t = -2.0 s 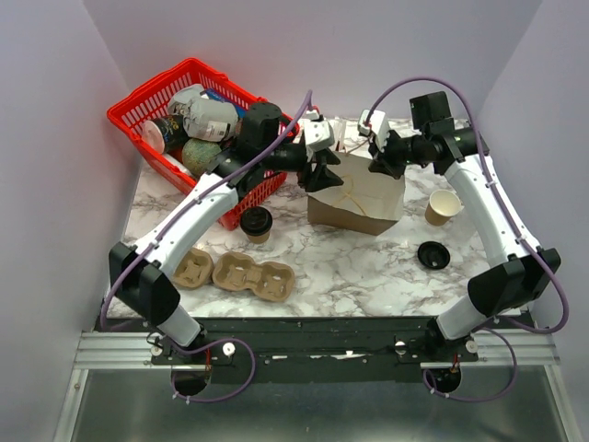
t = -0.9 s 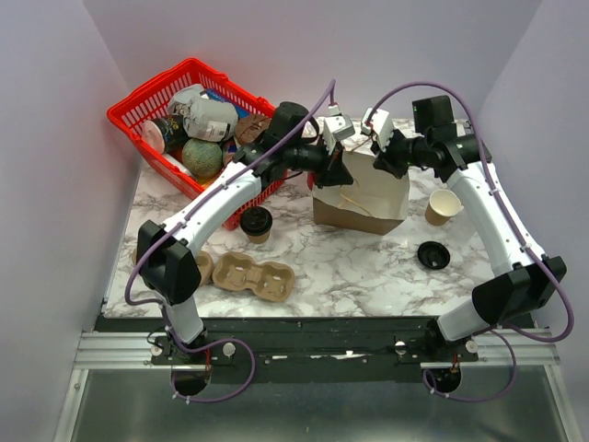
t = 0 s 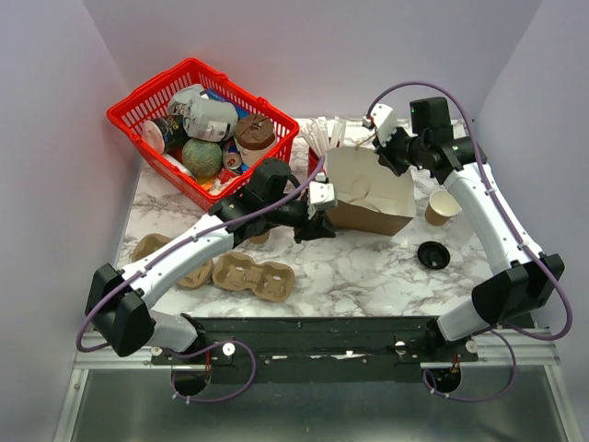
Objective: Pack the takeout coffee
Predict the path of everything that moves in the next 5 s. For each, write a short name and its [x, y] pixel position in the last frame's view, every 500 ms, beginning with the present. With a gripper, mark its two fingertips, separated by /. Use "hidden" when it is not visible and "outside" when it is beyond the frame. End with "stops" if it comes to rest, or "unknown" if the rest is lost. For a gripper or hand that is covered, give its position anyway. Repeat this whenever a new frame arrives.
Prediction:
robot's left gripper: [337, 231]/[337, 234] [331, 220]/[332, 238] [293, 188]/[295, 214] [261, 259]/[253, 281] [260, 266]/[252, 281] [258, 269]/[252, 283] [258, 269]/[253, 282] [258, 272]/[253, 286] [260, 271]/[256, 284] [260, 273]/[256, 284] [260, 277]/[257, 286]
robot's right gripper: [380, 161]/[380, 161] [382, 161]/[382, 161] [386, 166]/[386, 166] [390, 176]/[390, 176] stops

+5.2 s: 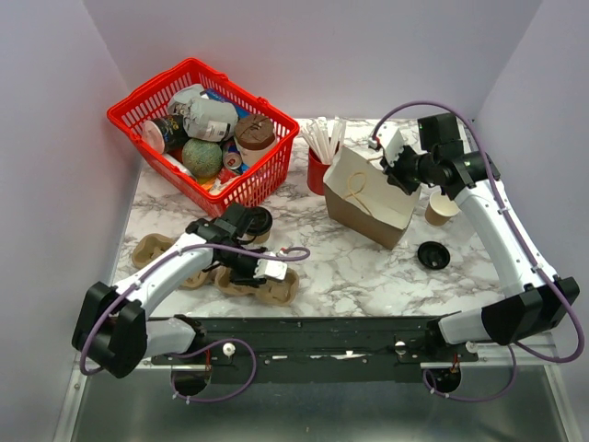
brown paper bag: [371, 198] [373, 200] [370, 203] [366, 206] [365, 203] [365, 201] [366, 207] [365, 208] [369, 210] [368, 213] [366, 215]
cardboard cup carrier: [258, 283] [273, 241] [311, 183] [356, 150] [373, 179] [385, 198] [397, 207] [396, 207] [379, 211] [373, 213] [371, 215]
robot's left gripper: [263, 277]/[260, 286] [274, 236]/[273, 247] [301, 154]/[306, 166] [349, 145]/[353, 159] [365, 176]/[366, 191] [383, 191]/[383, 204] [396, 199]/[394, 212] [391, 198]/[388, 210] [371, 206]/[368, 218] [366, 205]/[363, 216] [365, 213]/[360, 223]
robot's right gripper: [389, 181]/[389, 181] [394, 186]/[394, 186] [392, 179]/[392, 179] [386, 182]/[386, 182] [384, 178]/[384, 178] [384, 180]/[384, 180] [384, 183]/[384, 183] [386, 187]/[386, 187] [386, 191]/[386, 191] stops

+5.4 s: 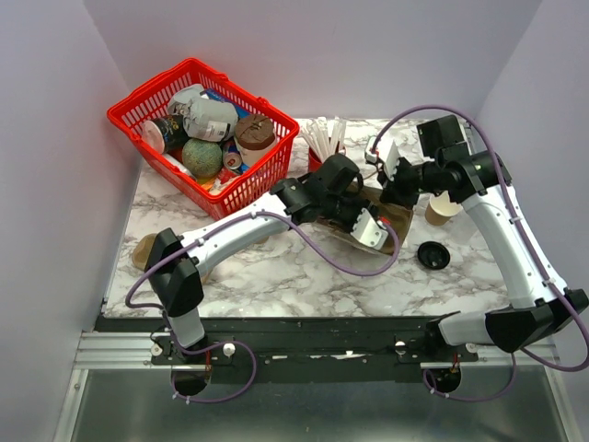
brown paper bag: [364, 217] [364, 227] [364, 234] [364, 238] [363, 239] [361, 239] [357, 235] [353, 231] [357, 228] [362, 226] [355, 221]
cardboard cup carrier: [370, 217] [370, 227] [367, 234] hidden hidden hidden hidden hidden hidden [364, 237] [357, 232]
robot's left gripper: [370, 213]/[365, 223] [374, 220]/[369, 229] [365, 227]/[361, 235] [367, 229]/[363, 238] [368, 230]/[365, 239] [369, 224]/[363, 241] [366, 218]/[360, 248] [367, 224]/[363, 256] [368, 230]/[366, 250] [374, 237]/[374, 247] [379, 240]/[379, 240]
robot's right gripper: [381, 199]/[381, 199] [378, 208]/[378, 208] [377, 213]/[377, 213] [375, 221]/[375, 221] [373, 225]/[373, 225] [372, 224]/[372, 224] [369, 215]/[369, 215] [365, 208]/[365, 208] [366, 205]/[366, 205] [370, 208]/[370, 208] [368, 202]/[368, 202]

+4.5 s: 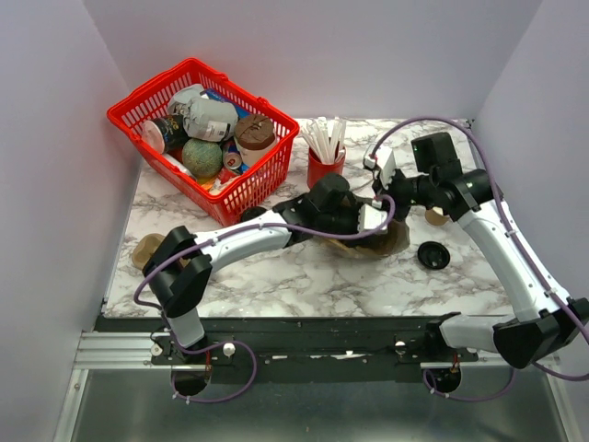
brown paper bag: [363, 226] [355, 223] [355, 253] [358, 244] [356, 257] [359, 276] [360, 261] [360, 248] [355, 249] stops
cardboard cup carrier: [364, 237] [357, 232] hidden [354, 251] [350, 249] [347, 272] [350, 268] [353, 259] [348, 261] stops
robot's left gripper: [376, 234]/[376, 244] [378, 241]/[378, 241] [343, 175]/[343, 178] [313, 169]/[313, 169] [305, 165]/[305, 165] [299, 178]/[299, 178] [281, 177]/[291, 212] [273, 178]/[274, 208] [266, 199]/[263, 227] [260, 198]/[257, 226] [254, 198]/[252, 226]
robot's right gripper: [371, 209]/[371, 209] [367, 202]/[367, 202] [377, 218]/[377, 218] [379, 211]/[379, 211] [369, 232]/[369, 232] [369, 244]/[369, 244] [377, 227]/[377, 227] [379, 221]/[379, 221] [376, 221]/[376, 221] stops

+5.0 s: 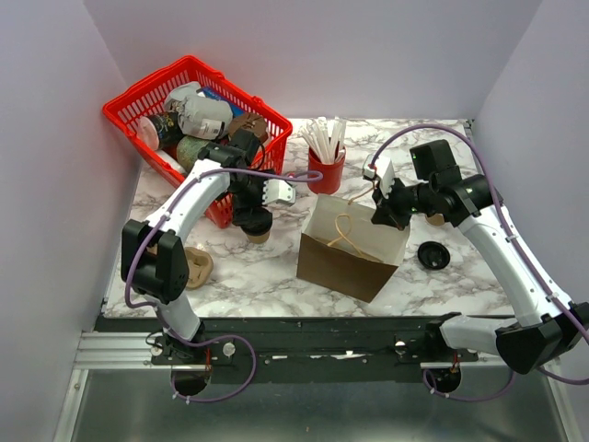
brown paper bag: [352, 248] [352, 248] [352, 248] [352, 248] [352, 244] [352, 240] [354, 235] [359, 233] [361, 238] [363, 234] [365, 229]
cardboard cup carrier: [346, 262] [346, 262] [346, 262] [346, 262] [347, 256] [348, 250] [351, 243] [356, 239] [356, 249] [358, 244] [361, 237]
coffee cup with black lid: [257, 225] [257, 225] [256, 224] [255, 223] [261, 217] [269, 210] [281, 192] [306, 164] [333, 189] [358, 222] [367, 224]
robot's left gripper: [254, 198]/[252, 226] [255, 200]/[252, 227] [255, 201]/[253, 228] [258, 205]/[257, 231] [259, 207]/[258, 229] [263, 204]/[261, 228] [269, 174]/[274, 202] [294, 146]/[302, 179] [314, 169]/[316, 204] [347, 203]/[339, 237] [360, 206]/[350, 236]
robot's right gripper: [372, 220]/[372, 220] [372, 220]/[372, 220] [372, 220]/[372, 220] [372, 220]/[372, 220] [371, 220]/[371, 220] [373, 217]/[373, 217] [377, 210]/[377, 210] [378, 211]/[378, 211] [377, 213]/[377, 213] [380, 210]/[380, 210] [380, 209]/[380, 209]

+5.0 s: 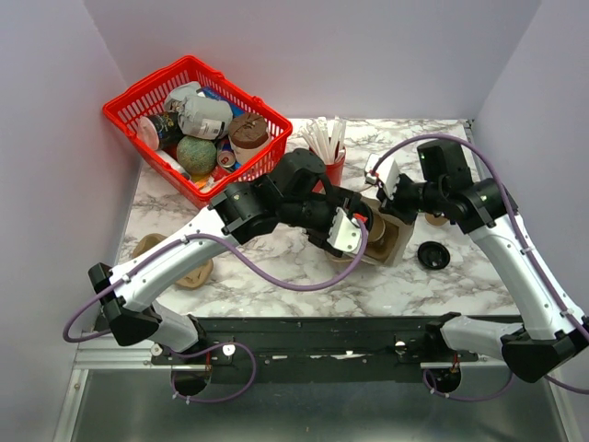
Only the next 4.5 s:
brown paper bag: [365, 229] [364, 232] [364, 236] [364, 243] [364, 247] [363, 243] [362, 240] [360, 242] [359, 244] [357, 247]
robot's left gripper: [360, 208]/[350, 238] [368, 209]/[356, 237] [375, 218]/[359, 243] [364, 226]/[350, 251] [363, 234]/[355, 261] [371, 228]/[363, 254] [369, 221]/[359, 246] [368, 221]/[358, 246] [348, 232]/[338, 255] [352, 226]/[342, 250]
robot's right gripper: [380, 209]/[380, 209] [380, 208]/[380, 208] [381, 209]/[381, 209] [386, 210]/[386, 210] [378, 221]/[378, 221] [374, 218]/[374, 218] [377, 218]/[377, 218] [382, 220]/[382, 220] [379, 217]/[379, 217] [373, 227]/[373, 227]

